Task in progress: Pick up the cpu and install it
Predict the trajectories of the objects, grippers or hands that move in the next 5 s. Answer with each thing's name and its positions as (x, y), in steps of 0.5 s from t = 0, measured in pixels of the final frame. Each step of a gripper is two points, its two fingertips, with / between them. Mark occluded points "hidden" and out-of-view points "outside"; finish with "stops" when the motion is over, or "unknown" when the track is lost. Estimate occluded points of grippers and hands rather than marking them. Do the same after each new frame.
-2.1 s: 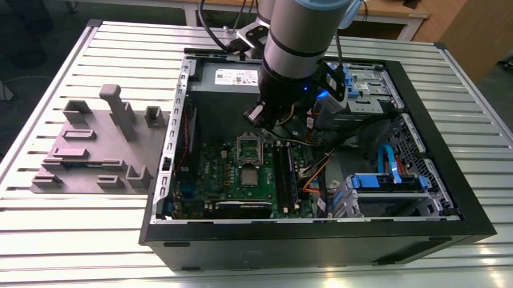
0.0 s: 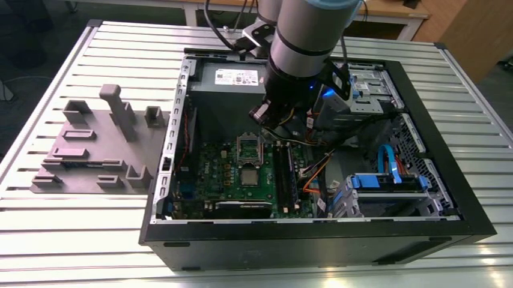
gripper: (273, 126)/(273, 126) (273, 126)/(273, 127) (273, 128)/(273, 128) (273, 130)/(273, 130) (274, 133)/(274, 133) (273, 134)/(273, 134) (275, 136)/(275, 137) stops

